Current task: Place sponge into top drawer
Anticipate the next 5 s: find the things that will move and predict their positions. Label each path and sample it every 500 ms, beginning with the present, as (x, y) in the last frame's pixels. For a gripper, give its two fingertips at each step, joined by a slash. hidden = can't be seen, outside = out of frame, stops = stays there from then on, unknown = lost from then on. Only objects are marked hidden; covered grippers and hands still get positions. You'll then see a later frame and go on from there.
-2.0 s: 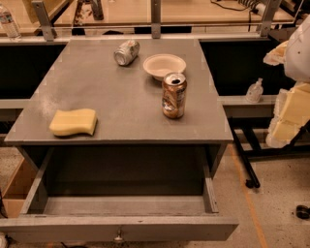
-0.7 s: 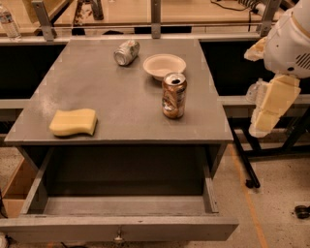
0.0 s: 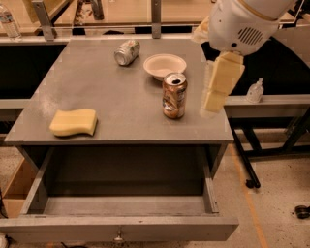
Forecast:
robot gripper with yellow fingers: (208, 115)/(194, 38) (162, 123)/(157, 43) (144, 126)/(142, 46) (122, 124)/(122, 53) (103, 123)/(105, 61) (92, 128)/(95, 69) (85, 134)/(88, 77) (80, 140)/(83, 86) (77, 145)/(80, 93) (79, 138)/(81, 99) (81, 131)/(82, 105)

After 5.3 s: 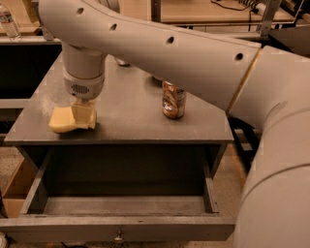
yellow sponge: (73, 118) (71, 134) (69, 149) (82, 167) (98, 180) (103, 175) (106, 169) (106, 167) (108, 169) (109, 171) (109, 172)
robot gripper with yellow fingers: (82, 126)/(83, 109) (82, 142)/(84, 124) (82, 157)/(84, 138) (92, 177)/(94, 157) (107, 192)/(109, 172) (111, 188)/(114, 169) (114, 183)/(117, 164) (115, 181)/(118, 163) (118, 184)/(120, 166) (119, 186)/(121, 169) (120, 187)/(122, 170)

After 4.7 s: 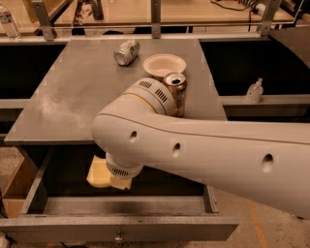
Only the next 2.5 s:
yellow sponge: (109, 172) (109, 172) (116, 186) (122, 201) stops
robot gripper with yellow fingers: (120, 187)/(122, 170) (120, 187)/(122, 170) (114, 200)/(120, 164) (109, 213)/(118, 159) (112, 213)/(121, 164) (116, 214)/(124, 170)

